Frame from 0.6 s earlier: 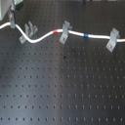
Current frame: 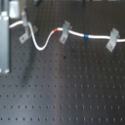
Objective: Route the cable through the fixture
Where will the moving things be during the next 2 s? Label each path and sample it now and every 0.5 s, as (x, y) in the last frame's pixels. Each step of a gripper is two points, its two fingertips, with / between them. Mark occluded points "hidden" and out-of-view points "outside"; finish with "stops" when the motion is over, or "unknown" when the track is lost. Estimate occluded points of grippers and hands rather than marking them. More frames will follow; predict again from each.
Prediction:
white cable: (54, 31) (53, 31) (51, 32) (54, 29) (55, 29)
robot gripper: (25, 26)/(26, 24) (26, 18)/(27, 17) (25, 18)/(26, 16) (21, 16)/(23, 14) (20, 16)/(22, 14)

